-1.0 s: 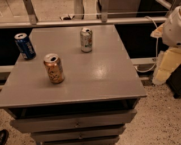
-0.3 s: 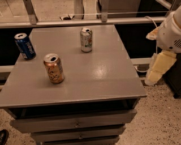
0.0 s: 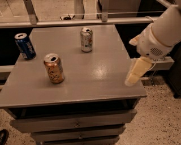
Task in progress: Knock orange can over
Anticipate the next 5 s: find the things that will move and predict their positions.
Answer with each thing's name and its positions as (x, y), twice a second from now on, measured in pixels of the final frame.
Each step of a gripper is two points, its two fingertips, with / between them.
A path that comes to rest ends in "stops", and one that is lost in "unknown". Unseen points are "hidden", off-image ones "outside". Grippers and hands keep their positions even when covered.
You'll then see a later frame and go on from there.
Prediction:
orange can: (54, 69) (54, 69) (54, 69) (54, 69) (54, 69) (54, 68) (53, 67) (53, 63) (55, 56) (64, 46) (74, 52)
robot gripper: (128, 84)/(130, 42) (102, 83)/(104, 45) (81, 82)/(85, 46) (74, 83)/(78, 47) (67, 83)/(71, 48) (59, 82)/(63, 50) (48, 79)/(53, 57) (48, 72)/(52, 58) (50, 65)/(55, 52) (62, 55)/(65, 44) (75, 61)/(76, 49)

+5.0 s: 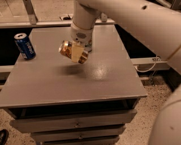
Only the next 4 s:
orange can: (74, 52) (78, 59) (80, 64) (80, 63) (80, 61) (80, 59) (80, 59) (79, 58) (79, 57)
robot gripper: (75, 61)/(76, 49) (80, 68)/(80, 55) (82, 72)/(81, 59) (82, 74)/(81, 57) (83, 79)/(81, 53) (83, 80)/(81, 50) (84, 80)/(83, 49) (92, 77)/(93, 42) (100, 74)/(103, 36)

